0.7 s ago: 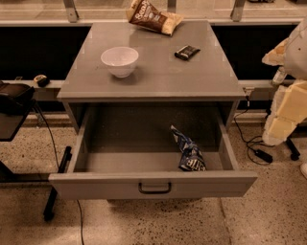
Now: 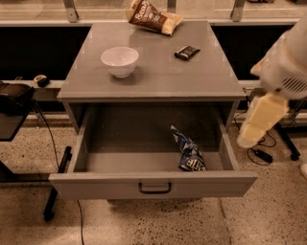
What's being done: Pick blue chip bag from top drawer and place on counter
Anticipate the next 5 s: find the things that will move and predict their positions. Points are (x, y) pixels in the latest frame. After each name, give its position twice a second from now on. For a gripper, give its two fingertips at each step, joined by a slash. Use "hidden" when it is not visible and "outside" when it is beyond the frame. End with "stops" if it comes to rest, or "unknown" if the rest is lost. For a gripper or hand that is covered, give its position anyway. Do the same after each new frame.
blue chip bag: (189, 151) (189, 151) (189, 151) (189, 151) (187, 152) (182, 153) (185, 150) (195, 129) (200, 122) (200, 117) (201, 102)
robot gripper: (244, 144)/(252, 71) (212, 159)/(226, 109) (188, 163)/(206, 124) (170, 161)/(192, 128) (165, 158)/(184, 134) (167, 153)/(178, 141) (181, 145)/(186, 140) (192, 124)/(197, 119) (198, 117)/(202, 112) (197, 112)/(201, 107) (198, 97)/(202, 92)

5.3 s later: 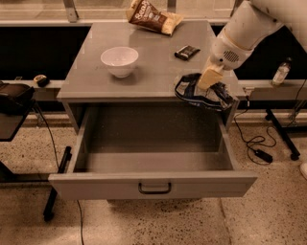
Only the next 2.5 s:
blue chip bag: (204, 92) (204, 90) (213, 78) (217, 63) (209, 62) (209, 62)
robot gripper: (201, 87)/(204, 82) (200, 84)/(204, 80) (208, 72)/(213, 68) (210, 59)/(215, 55) (202, 59)/(207, 55) (201, 64)/(208, 52)

